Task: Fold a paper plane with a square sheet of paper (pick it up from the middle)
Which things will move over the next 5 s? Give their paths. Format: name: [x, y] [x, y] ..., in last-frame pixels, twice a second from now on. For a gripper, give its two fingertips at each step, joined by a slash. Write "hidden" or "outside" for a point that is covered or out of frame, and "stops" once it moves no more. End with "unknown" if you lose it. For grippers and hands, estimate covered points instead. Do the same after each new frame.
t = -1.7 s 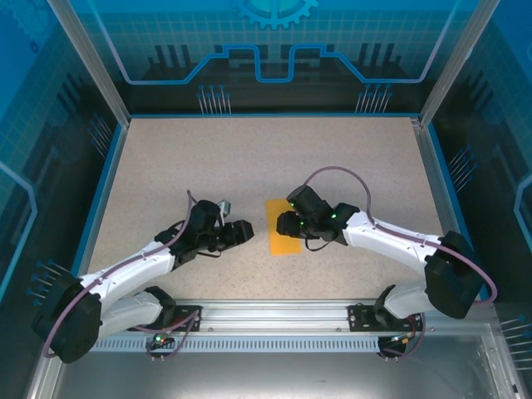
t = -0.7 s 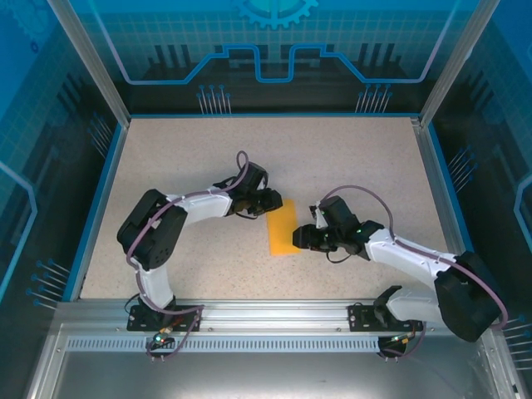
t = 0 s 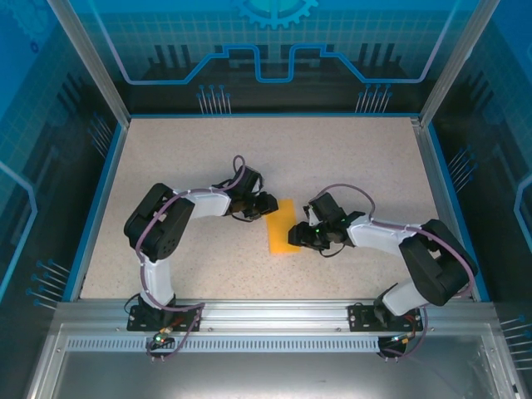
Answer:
robot's left gripper: [269, 212]/[275, 209] [270, 212]/[276, 209] [270, 212]/[277, 210] [269, 213]/[278, 211] [270, 214]/[281, 212] [278, 245]/[294, 253] [284, 244]/[302, 256] [285, 243]/[299, 254] [288, 244]/[293, 247] [284, 247]/[284, 247] [276, 251]/[277, 251]
robot's right gripper: [290, 241]/[301, 243] [287, 238]/[297, 241] [285, 230]/[294, 233] [287, 227]/[290, 228] [290, 233]/[293, 234] [289, 232]/[293, 233] [290, 231]/[291, 232] [290, 230]/[292, 231] [290, 230]/[293, 231] [296, 226]/[302, 229] [300, 226]/[304, 228]

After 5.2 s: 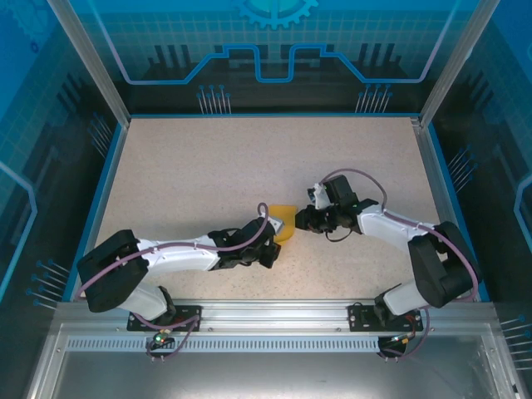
robot's left gripper: [276, 250]/[277, 250] [275, 252]/[275, 252] [271, 247]/[272, 247] [268, 244]/[269, 244] stops
robot's right gripper: [294, 224]/[298, 225] [284, 221]/[286, 221] stops

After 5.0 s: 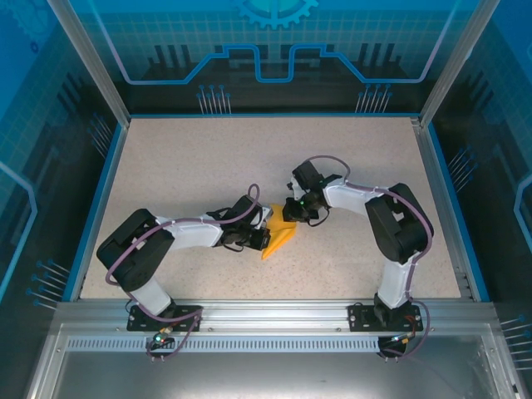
robot's right gripper: [286, 219]/[290, 220] [286, 220]/[289, 220] [286, 220]/[289, 220] [290, 206]/[293, 206] [283, 249]/[283, 249] [267, 251]/[267, 251] [267, 252]/[267, 252] [266, 255]/[266, 255] [270, 253]/[270, 253] [274, 246]/[274, 246] [272, 247]/[272, 247]

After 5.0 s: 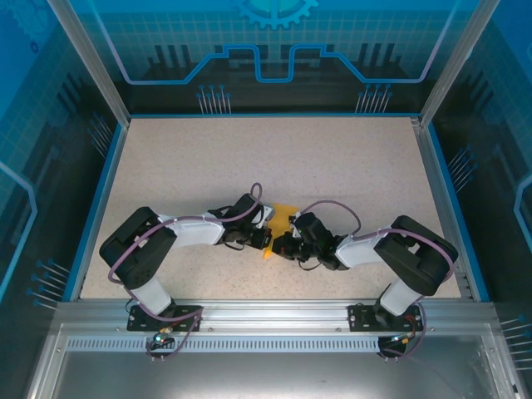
robot's right gripper: [272, 247]/[272, 247] [276, 251]/[276, 251] [277, 241]/[277, 241] [279, 242]/[279, 242] [285, 236]/[285, 236] [288, 230]/[288, 230] [293, 231]/[293, 231] [292, 225]/[292, 225] [294, 229]/[294, 229] [287, 225]/[287, 225] [283, 231]/[283, 231]

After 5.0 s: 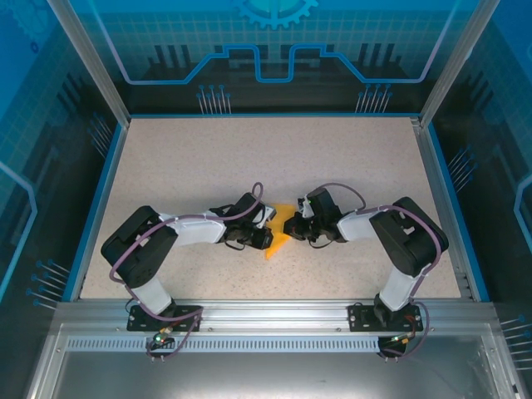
robot's left gripper: [267, 241]/[270, 242] [263, 229]/[272, 230] [277, 246]/[283, 245] [273, 251]/[278, 250] [270, 253]/[275, 252] [265, 259]/[270, 258] [266, 249]/[271, 248] [268, 246]/[271, 245] stops
robot's right gripper: [283, 231]/[283, 231] [283, 231]/[283, 231] [284, 230]/[284, 230] [284, 230]/[284, 230] [285, 231]/[285, 231] [285, 231]/[285, 231] [286, 231]/[286, 231] [287, 230]/[287, 230] [279, 237]/[279, 237] [278, 244]/[278, 244] [276, 247]/[276, 247]

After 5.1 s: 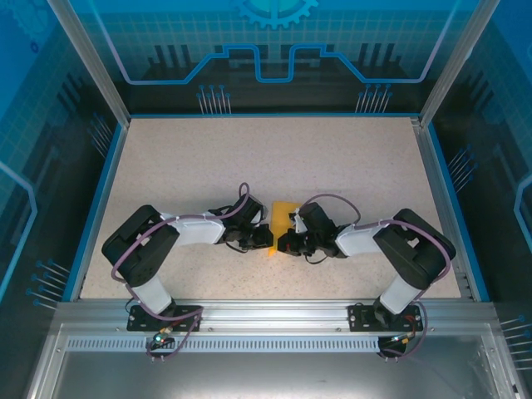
robot's left gripper: [269, 244]/[271, 244] [269, 244]/[271, 244] [269, 244]/[271, 244] [269, 244]/[271, 244] [269, 244]/[271, 244] [269, 244]/[271, 244] [269, 244]/[271, 244] [269, 244]/[271, 244] [270, 236]/[275, 236] [282, 242]/[285, 241] [278, 250]/[280, 249]
robot's right gripper: [277, 248]/[277, 248] [279, 243]/[279, 243] [283, 241]/[283, 241] [290, 233]/[290, 233] [293, 226]/[293, 226] [296, 227]/[296, 227] [301, 224]/[301, 224] [285, 229]/[285, 229] stops

